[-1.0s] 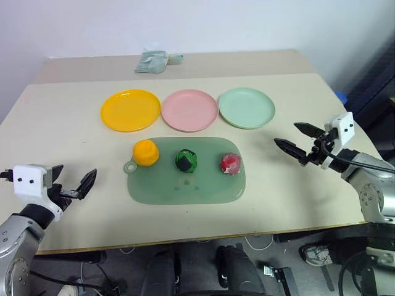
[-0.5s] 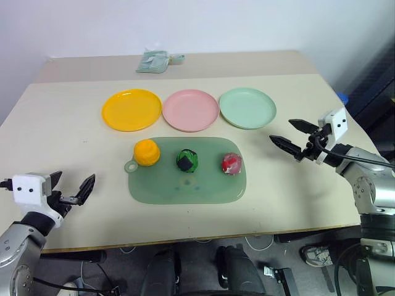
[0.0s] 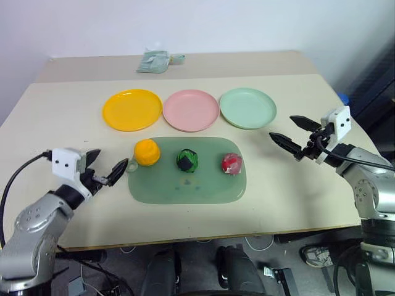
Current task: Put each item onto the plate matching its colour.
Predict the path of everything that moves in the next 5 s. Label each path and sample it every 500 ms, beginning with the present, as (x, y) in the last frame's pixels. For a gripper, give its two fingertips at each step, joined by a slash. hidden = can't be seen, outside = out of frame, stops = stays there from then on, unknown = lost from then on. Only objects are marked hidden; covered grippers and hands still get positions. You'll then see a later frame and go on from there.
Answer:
yellow-orange round fruit: (146, 152) (146, 152) (148, 152) (144, 141) (126, 104) (128, 112) (126, 115) (126, 115) (126, 115) (126, 115) (120, 117)
green ball with black patch: (187, 161) (187, 161) (187, 161) (188, 161) (191, 160) (190, 160) (186, 161) (186, 161) (188, 160) (192, 144) (250, 103)
left gripper: (101, 149)/(128, 158) (131, 136)/(154, 148) (143, 141)/(164, 154) (136, 132)/(157, 143) (116, 101)/(139, 101) (112, 108)/(143, 108) (117, 121)/(142, 131) (135, 165)/(152, 186) (138, 171)/(156, 194) (143, 167)/(160, 190) (158, 163)/(176, 186)
right gripper: (269, 133)/(289, 117) (241, 152)/(257, 130) (223, 171)/(239, 146) (218, 167)/(234, 143) (211, 159)/(227, 136) (209, 158)/(227, 135) (197, 156)/(215, 134) (178, 164)/(196, 144) (178, 166)/(192, 150) (183, 146)/(197, 137) (240, 104)/(255, 94)

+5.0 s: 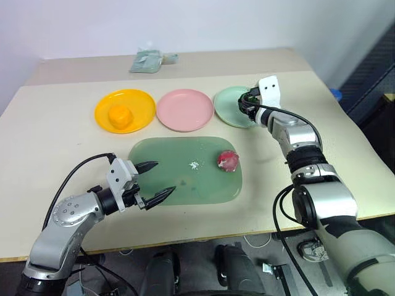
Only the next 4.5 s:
green ball with black patch: (250, 103) (246, 115) (249, 115) (250, 115) (252, 116) (250, 115) stops
red round fruit: (228, 161) (228, 161) (230, 162) (231, 162) (235, 159) (218, 141) (202, 123) (194, 120) (195, 120) (198, 119)
left gripper: (158, 163)/(176, 186) (148, 165)/(167, 187) (127, 168)/(146, 189) (143, 177)/(159, 202) (150, 184)/(165, 211) (146, 181)/(163, 205) (143, 177)/(162, 200) (132, 173)/(153, 193) (109, 165)/(133, 180) (91, 156)/(119, 168)
right gripper: (240, 104)/(255, 94) (236, 101)/(262, 97) (221, 148)/(236, 125) (225, 163)/(238, 140) (226, 164)/(237, 148) (209, 142)/(222, 129) (192, 121)/(207, 111) (195, 121)/(216, 109) (230, 140)/(249, 126) (257, 155)/(274, 138)

